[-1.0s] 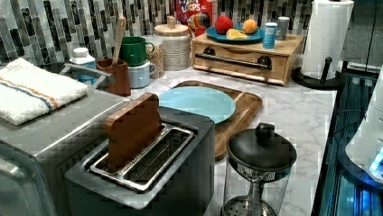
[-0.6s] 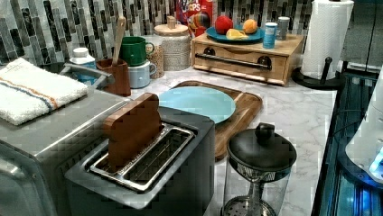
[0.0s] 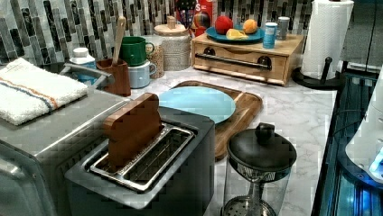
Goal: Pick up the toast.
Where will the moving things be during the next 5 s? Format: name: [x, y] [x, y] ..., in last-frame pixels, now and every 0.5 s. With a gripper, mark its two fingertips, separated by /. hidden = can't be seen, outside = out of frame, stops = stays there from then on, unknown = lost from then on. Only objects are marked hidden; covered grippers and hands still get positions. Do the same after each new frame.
brown toast slice: [133, 135] [133, 135] [133, 135] [133, 135] [133, 135] [133, 135] [133, 135] [133, 135] [133, 135] [139, 141] [133, 134]
black gripper with blue fingers: [185, 28]/[189, 28] [174, 39]/[183, 39] [143, 35]/[173, 39] [124, 44]/[165, 51] [114, 62]/[158, 70] [106, 77]/[152, 86] [107, 83]/[151, 92] [95, 85]/[137, 97] [100, 93]/[139, 107] [130, 118]/[152, 127] [132, 118]/[144, 122]

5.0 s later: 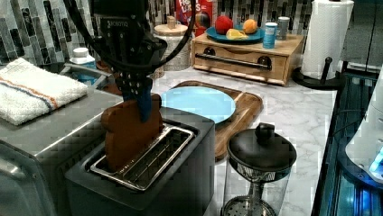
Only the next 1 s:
brown toast slice: [133, 134] [127, 92] [120, 49]
black gripper with blue fingers: [132, 118]/[144, 122] [127, 77]/[139, 81] [121, 36]/[134, 40]

